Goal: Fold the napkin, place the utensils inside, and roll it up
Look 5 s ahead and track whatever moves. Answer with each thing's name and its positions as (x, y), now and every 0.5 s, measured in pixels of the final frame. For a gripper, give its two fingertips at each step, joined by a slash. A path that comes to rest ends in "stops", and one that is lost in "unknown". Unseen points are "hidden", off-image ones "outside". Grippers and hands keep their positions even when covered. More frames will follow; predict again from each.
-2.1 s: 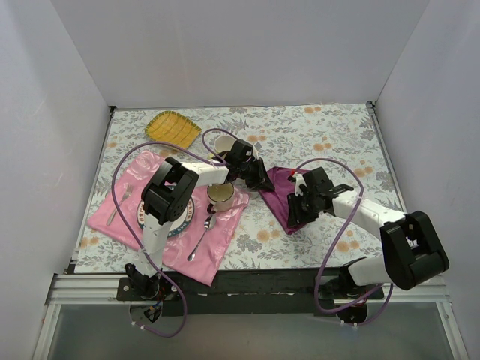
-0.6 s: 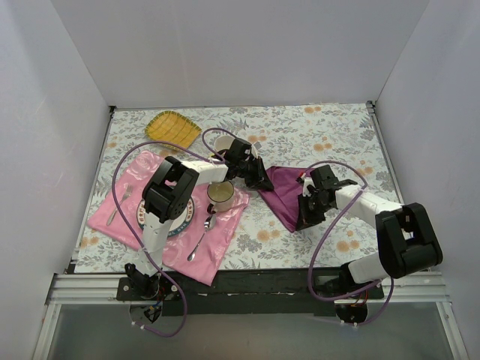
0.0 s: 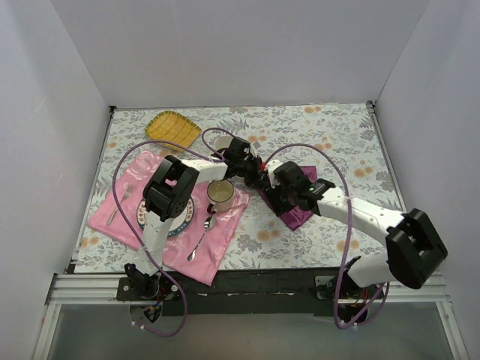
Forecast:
purple napkin: (293, 192) (293, 191) (290, 182) (286, 183) (286, 185) (293, 195) (294, 201) stops
robot's left gripper: (270, 188)/(272, 187) (270, 188)/(272, 187) (268, 184)/(270, 183) (260, 155)/(266, 151) (258, 169)/(270, 163) (256, 190)/(272, 186) (258, 193)/(273, 188) (272, 189)/(276, 187) stops
robot's right gripper: (273, 208)/(284, 200) (269, 205)/(279, 195) (270, 197)/(272, 195) (269, 194)/(270, 193) (269, 195)/(270, 195) (275, 200)/(275, 201) (276, 204)/(276, 205) (275, 202)/(276, 203) (262, 203)/(276, 198) (267, 213)/(281, 207) (276, 209)/(276, 208)

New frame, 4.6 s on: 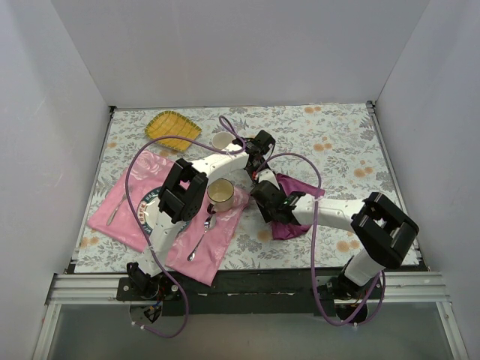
purple napkin: (294, 205) (296, 202) (291, 198) (286, 194) (286, 191) (288, 190) stops
robot's left gripper: (270, 192)/(273, 190) (269, 190)/(272, 188) (261, 185)/(279, 178) (257, 174)/(276, 168) (270, 178)/(276, 176) (268, 183)/(271, 182) stops
robot's right gripper: (269, 212)/(281, 206) (277, 207)/(277, 207) (273, 203)/(273, 203) (271, 201)/(271, 201) (272, 202)/(272, 202) (273, 202)/(274, 202) (283, 207)/(288, 206) (293, 214)/(301, 212) (298, 215)/(308, 214) (298, 210)/(310, 208) (271, 204)/(283, 192)

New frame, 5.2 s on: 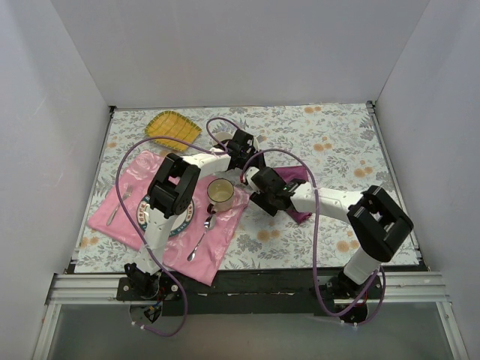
purple napkin: (290, 191) (290, 189) (288, 187) (281, 189) (277, 195) (281, 205) (281, 204) (282, 206) (284, 205) stops
robot's left gripper: (269, 182)/(271, 182) (269, 182)/(271, 182) (269, 179)/(272, 178) (261, 154)/(269, 151) (259, 161)/(266, 159) (263, 185)/(271, 184) (255, 185)/(272, 179) (260, 196)/(277, 189) (264, 194)/(268, 193) stops
robot's right gripper: (272, 206)/(282, 193) (278, 198)/(286, 188) (282, 193)/(282, 193) (271, 197)/(271, 197) (269, 201)/(269, 201) (269, 209)/(269, 209) (272, 209)/(272, 209) (272, 209)/(272, 209) (273, 206)/(274, 206) (267, 205)/(278, 199) (264, 212)/(283, 197)

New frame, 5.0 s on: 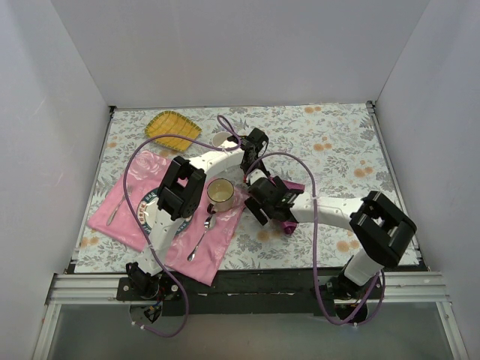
purple napkin: (286, 202) (284, 200) (281, 198) (279, 195) (276, 195) (280, 199) (283, 201) stops
robot's left gripper: (266, 193)/(269, 191) (266, 193)/(269, 192) (263, 191)/(274, 187) (256, 177)/(274, 171) (265, 170)/(274, 167) (264, 179)/(269, 178) (257, 179)/(261, 177) (264, 172)/(270, 171) (272, 191)/(278, 190) (272, 190)/(278, 188) (274, 183)/(280, 181)
robot's right gripper: (265, 213)/(283, 198) (273, 206)/(280, 201) (276, 203)/(276, 203) (269, 199)/(269, 199) (270, 203)/(270, 203) (272, 205)/(272, 205) (283, 211)/(290, 211) (282, 211)/(284, 211) (277, 207)/(285, 209) (289, 203)/(300, 202) (298, 219)/(305, 218)

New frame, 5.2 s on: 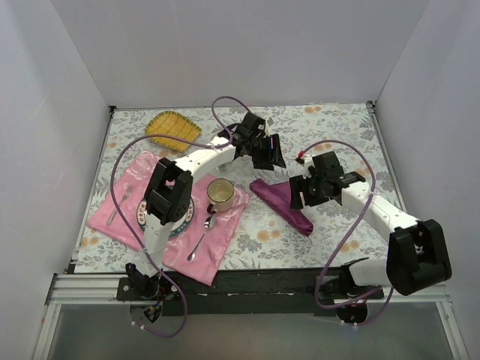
purple napkin: (283, 203) (283, 203) (283, 203) (286, 199) (280, 197) (278, 196) (281, 197) (285, 199) (287, 200) (287, 196) (286, 193)
robot's left gripper: (273, 169)/(285, 166) (248, 167)/(261, 159) (246, 169)/(259, 161) (246, 166)/(259, 160) (249, 164)/(262, 158) (249, 164)/(262, 159) (255, 168)/(267, 163) (274, 178)/(284, 174) (277, 179)/(286, 175) (275, 175)/(284, 170) (276, 166)/(285, 161)
robot's right gripper: (290, 206)/(306, 202) (276, 216)/(289, 200) (280, 212)/(287, 201) (284, 205)/(286, 203) (277, 202)/(278, 201) (273, 200)/(274, 200) (278, 199)/(279, 199) (283, 198)/(283, 199) (286, 196)/(287, 198) (292, 199)/(298, 199) (296, 208)/(304, 207)

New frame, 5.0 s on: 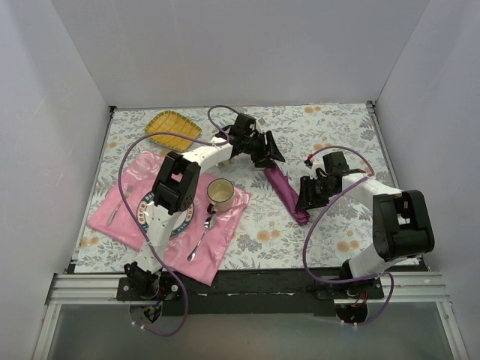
purple napkin: (286, 193) (286, 192) (286, 191) (286, 191) (285, 192) (283, 193) (279, 198) (280, 202) (284, 202) stops
robot's left gripper: (275, 166)/(284, 161) (270, 165)/(280, 160) (263, 155)/(275, 148) (236, 148)/(248, 139) (235, 153)/(247, 144) (235, 153)/(246, 145) (250, 157)/(258, 149) (272, 176)/(281, 168) (274, 178)/(283, 171) (278, 173)/(287, 166) (278, 174)/(287, 167)
robot's right gripper: (296, 208)/(304, 207) (294, 206)/(303, 205) (282, 192)/(299, 182) (277, 196)/(289, 186) (280, 187)/(285, 183) (280, 186)/(282, 185) (271, 193)/(272, 193) (276, 195)/(277, 195) (280, 196)/(280, 196) (284, 194)/(286, 195) (282, 192)/(293, 192)

